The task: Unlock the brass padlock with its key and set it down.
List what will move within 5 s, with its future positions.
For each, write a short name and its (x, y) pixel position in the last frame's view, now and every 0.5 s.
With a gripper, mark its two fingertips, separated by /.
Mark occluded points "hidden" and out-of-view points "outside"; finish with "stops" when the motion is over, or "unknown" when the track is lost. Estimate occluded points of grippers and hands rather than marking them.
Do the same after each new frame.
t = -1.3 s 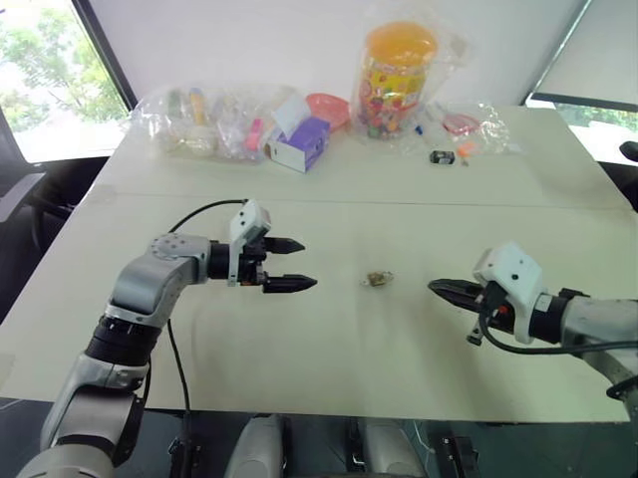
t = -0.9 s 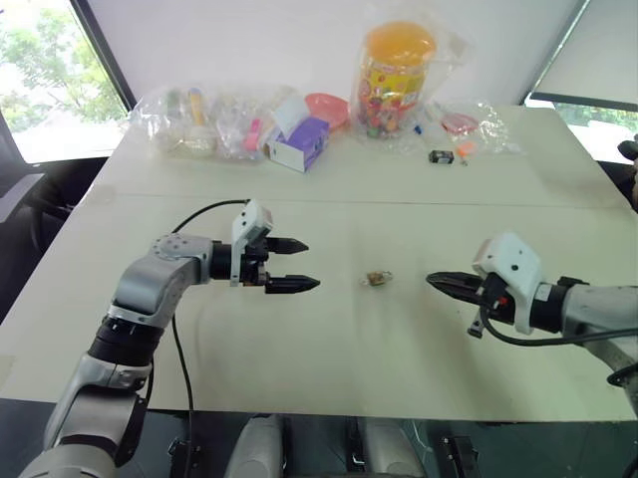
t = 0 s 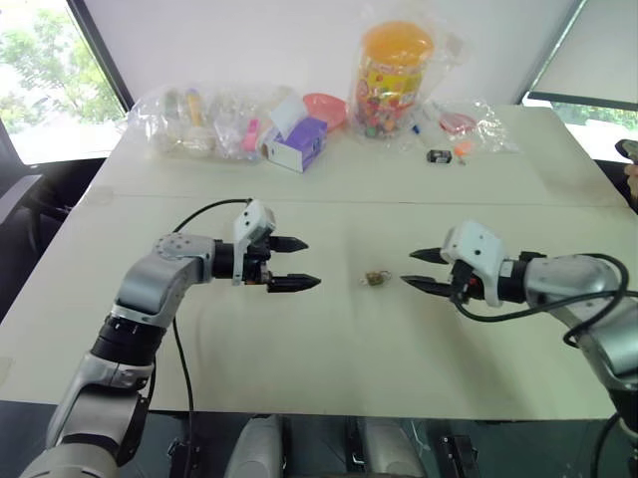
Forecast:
brass padlock: (377, 278) (376, 277) (370, 277) (364, 269) (356, 249) (351, 237) (350, 239) (350, 250) (347, 249) (346, 245) (350, 243)
small silver key: (363, 282) (362, 282) (356, 278) (348, 268) (339, 249) (334, 237) (335, 239) (335, 248) (332, 247) (331, 242) (334, 238)
left gripper: (309, 246)/(322, 281) (309, 246)/(321, 282) (305, 244)/(319, 280) (310, 241)/(323, 274) (326, 235)/(334, 259) (336, 234)/(340, 247) (337, 237)/(338, 241) (338, 245)/(338, 250) (334, 244)/(335, 249) (334, 239)/(335, 243) (338, 235)/(338, 239)
right gripper: (409, 255)/(400, 277) (382, 255)/(373, 292) (370, 264)/(366, 286) (361, 261)/(360, 276) (352, 240)/(352, 257) (346, 227)/(347, 246) (345, 229)/(346, 247) (344, 240)/(345, 258) (342, 238)/(342, 256) (341, 235)/(339, 254) (344, 233)/(341, 251)

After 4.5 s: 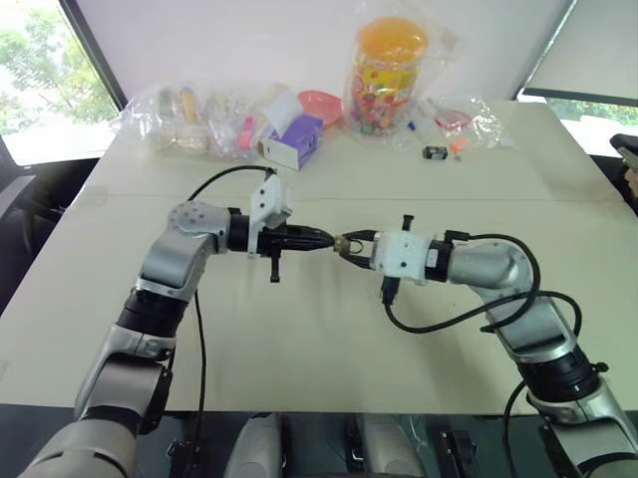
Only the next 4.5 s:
brass padlock: (346, 245) (350, 243) (346, 232) (347, 233) (346, 238) (343, 237) (341, 236) (343, 237) (352, 247) (363, 263)
left gripper: (334, 239)/(335, 243) (338, 235)/(338, 239) (326, 224)/(336, 237) (333, 225)/(343, 234) (334, 229)/(344, 237) (331, 227)/(341, 235) (331, 226)/(341, 234) (334, 225)/(344, 234) (344, 236)/(353, 243) (357, 254)/(364, 259)
right gripper: (341, 235)/(339, 254) (344, 233)/(341, 251) (340, 221)/(339, 240) (339, 223)/(338, 241) (338, 220)/(336, 247) (352, 211)/(346, 246) (355, 219)/(351, 236) (352, 233)/(352, 236) (367, 246)/(367, 249) (391, 263)/(390, 267)

